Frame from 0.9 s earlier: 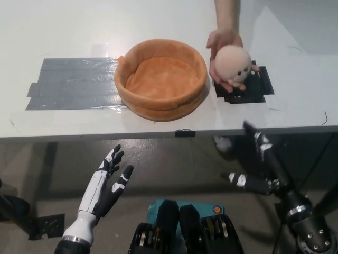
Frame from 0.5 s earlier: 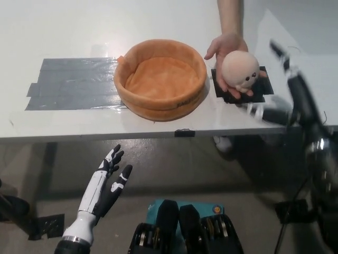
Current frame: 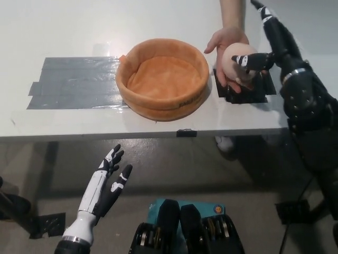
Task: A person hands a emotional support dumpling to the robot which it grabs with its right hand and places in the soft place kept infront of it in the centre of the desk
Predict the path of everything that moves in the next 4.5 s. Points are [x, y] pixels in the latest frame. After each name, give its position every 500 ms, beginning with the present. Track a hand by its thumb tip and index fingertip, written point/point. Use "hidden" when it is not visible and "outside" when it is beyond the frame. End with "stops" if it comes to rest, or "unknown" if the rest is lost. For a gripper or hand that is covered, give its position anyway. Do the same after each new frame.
pale pink plush dumpling: [240, 62] [239, 68] [244, 60] [234, 12] [164, 11] [154, 54] [154, 77] [147, 75] [141, 76] [145, 75]
right robot hand: [232, 58]/[251, 1] [221, 89]/[240, 39] [228, 73]/[247, 38] [213, 15]/[232, 7] [149, 22]/[162, 5] [141, 64]/[151, 19] [127, 56]/[148, 0] [157, 45]/[198, 0] [230, 128]/[265, 67] [221, 158]/[247, 103]
human hand: [205, 52]/[224, 86] [203, 56]/[217, 99] [205, 53]/[218, 96] outside outside outside outside outside outside outside

